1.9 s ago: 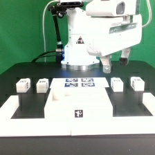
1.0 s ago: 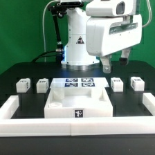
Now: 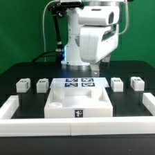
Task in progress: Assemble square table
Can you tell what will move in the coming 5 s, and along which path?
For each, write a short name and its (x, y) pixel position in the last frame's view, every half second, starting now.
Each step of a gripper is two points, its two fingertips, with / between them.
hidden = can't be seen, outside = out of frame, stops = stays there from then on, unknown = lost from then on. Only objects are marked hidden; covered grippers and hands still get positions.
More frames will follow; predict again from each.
white square tabletop: (78, 103) (78, 103) (78, 103) (78, 103) (78, 103) (78, 103) (76, 104) (77, 105) (83, 106) (95, 107) (96, 107)
gripper: (97, 75)/(104, 69) (90, 77)/(95, 71) (88, 81)/(88, 74) (81, 82)/(82, 75) (84, 90)/(83, 82) (83, 98)/(83, 89) (83, 95)/(83, 92) (83, 94)/(83, 93) (87, 94)/(87, 93) (98, 95)/(98, 95) (101, 96)/(101, 95)

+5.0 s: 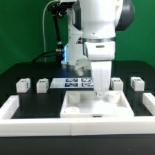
white square tabletop: (96, 107) (104, 107) (111, 108) (119, 108) stops
gripper: (101, 96)/(101, 95) (115, 97)/(115, 96) (118, 97)/(117, 96) (119, 100)/(115, 93) (120, 97)/(117, 89) (123, 83)/(127, 77) (121, 83)/(129, 77) (126, 81)/(146, 78) (127, 80)/(149, 78) (129, 80)/(150, 78) (128, 79)/(148, 79)

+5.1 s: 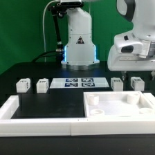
white table leg: (137, 84) (137, 84) (137, 84) (137, 84) (137, 84) (138, 84) (139, 84) (138, 78) (138, 70) (139, 62) (143, 60)
gripper: (128, 80)/(148, 79) (127, 77)/(147, 77) (126, 80)/(145, 80) (132, 80)/(152, 79) (131, 83)/(150, 82) (132, 83)/(147, 83) (135, 83)/(143, 83) (134, 77)/(142, 77) (132, 65)/(140, 65) (134, 63)/(143, 63) (138, 56)/(148, 56)

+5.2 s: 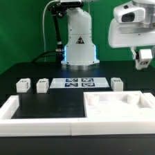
white table leg: (144, 59) (147, 60) (148, 62) (146, 64) (145, 68) (145, 75) (146, 83) (149, 91) (149, 95) stops
gripper: (139, 59)/(149, 58) (141, 60)/(152, 58) (142, 61)/(153, 59) (141, 61)/(152, 60) (140, 67)/(151, 65) (139, 71)/(150, 69) (138, 79)/(150, 78) (144, 91)/outside (143, 93)/(154, 91) (140, 94)/outside (134, 94)/outside

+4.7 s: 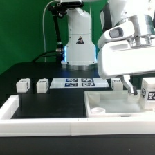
gripper: (136, 94)/outside (134, 94)/outside (134, 87)/outside (133, 90)/outside (134, 89)/outside (136, 88)/outside (144, 86)/outside (144, 86)/outside (144, 84)/outside (145, 84)/outside (135, 86)/outside

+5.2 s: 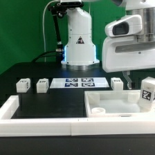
gripper: (136, 87)/outside (139, 90)/outside (142, 90)/outside (145, 89)/(154, 86) (143, 89)/outside (141, 88)/(154, 88) (142, 87)/(154, 89) (136, 87)/outside (133, 89)/outside (133, 90)/outside (136, 92)/outside

